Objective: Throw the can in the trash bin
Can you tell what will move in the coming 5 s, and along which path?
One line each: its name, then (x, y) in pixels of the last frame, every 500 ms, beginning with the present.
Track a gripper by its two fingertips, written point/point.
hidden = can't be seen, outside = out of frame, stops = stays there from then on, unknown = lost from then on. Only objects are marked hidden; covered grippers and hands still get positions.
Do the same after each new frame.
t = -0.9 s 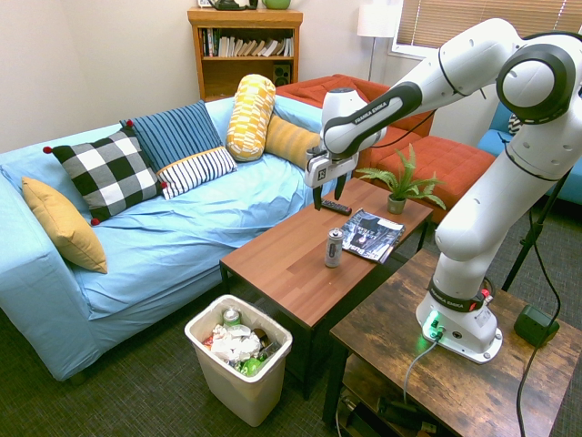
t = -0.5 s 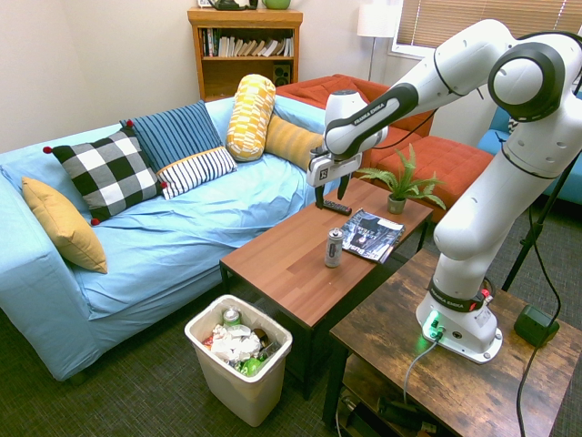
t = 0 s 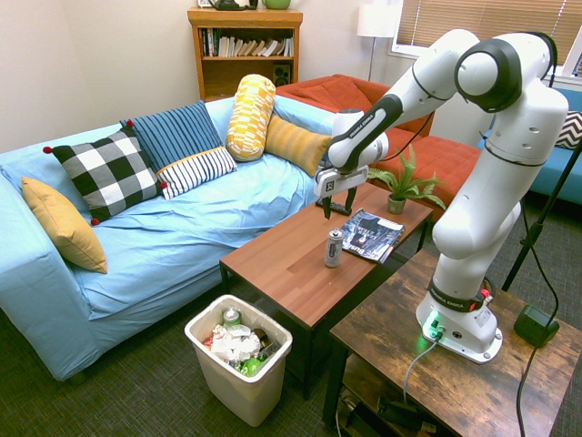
silver drink can: (334, 249) (334, 249) (334, 249) (334, 249) (330, 247) (311, 246) (282, 248) (257, 253) (249, 274) (241, 296) (235, 311)
robot gripper: (327, 218)/(347, 209) (331, 236)/(349, 227) (330, 239)/(348, 231) (328, 242)/(346, 234) (326, 240)/(340, 232) (307, 240)/(320, 232) (279, 242)/(291, 234) (254, 248)/(266, 239) (245, 269)/(257, 259) (236, 290)/(248, 280) (230, 305)/(242, 295)

